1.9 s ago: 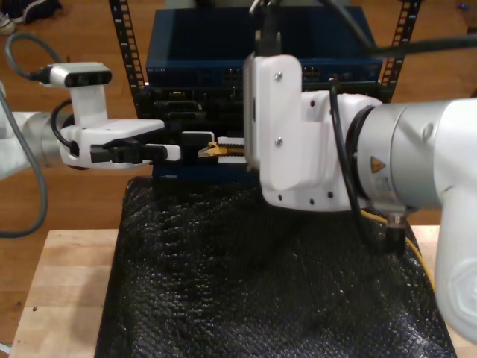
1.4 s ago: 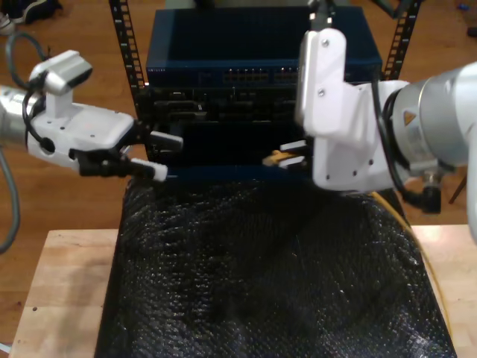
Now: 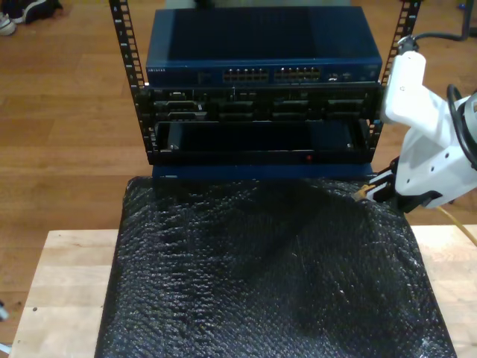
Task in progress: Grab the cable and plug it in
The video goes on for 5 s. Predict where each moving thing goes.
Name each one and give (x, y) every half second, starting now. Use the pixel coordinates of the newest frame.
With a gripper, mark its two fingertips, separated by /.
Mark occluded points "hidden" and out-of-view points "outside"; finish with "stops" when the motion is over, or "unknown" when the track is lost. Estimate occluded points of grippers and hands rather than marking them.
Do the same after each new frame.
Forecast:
yellow ethernet cable: (432, 204) (432, 206) (431, 210) (429, 215) (428, 221) (430, 219) (437, 195) (448, 180) (464, 170) hidden hidden
robot's right gripper: (381, 197)/(383, 191) (382, 199)/(383, 193) (383, 203)/(384, 197) (383, 212)/(384, 206) (383, 212)/(384, 206) (383, 222)/(384, 216) (391, 179)/(393, 173) (410, 146)/(412, 140) (411, 110)/(413, 103) (406, 120)/(407, 113) (382, 130)/(383, 124)

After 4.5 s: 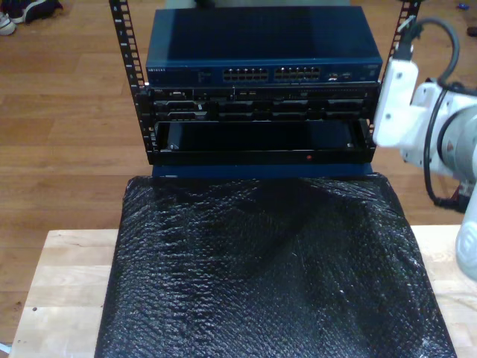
yellow ethernet cable: hidden hidden hidden (440, 201) (435, 204) (429, 205) (423, 204) (417, 203) (414, 201) (414, 203) (409, 203)
robot's right gripper: (406, 120)/(407, 113) (382, 130)/(383, 124) (379, 119)/(379, 112) (371, 115)/(371, 109) (366, 112)/(368, 106) (346, 95)/(347, 90) (330, 79)/(331, 74) (330, 91)/(331, 86) (336, 87)/(338, 83) (342, 92)/(343, 88) (336, 84)/(338, 80)

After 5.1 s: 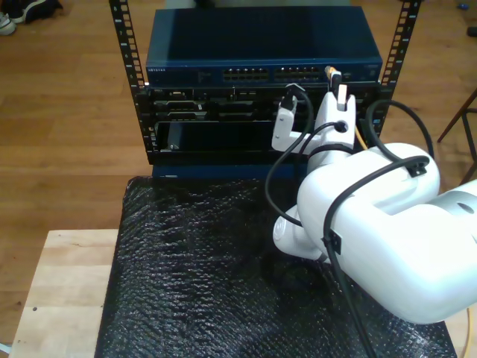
yellow ethernet cable: (408, 203) (404, 202) (400, 202) (398, 201) (398, 201) (397, 200) stops
robot's right gripper: (338, 84)/(339, 80) (330, 91)/(331, 87) (327, 88)/(328, 84) (323, 86)/(324, 82) (324, 86)/(325, 82) (325, 86)/(326, 83) (325, 86)/(326, 82) (323, 83)/(324, 79) (322, 84)/(323, 80) (318, 82)/(319, 78) (319, 82)/(321, 75)

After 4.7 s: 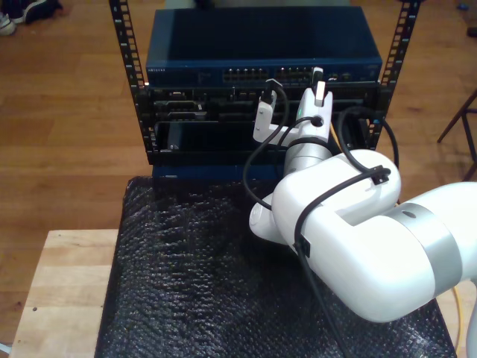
robot's right gripper: (317, 81)/(318, 77) (316, 88)/(321, 71) (322, 96)/(330, 67) (332, 144)/(339, 106) (395, 162)/(394, 116) outside outside outside outside outside outside

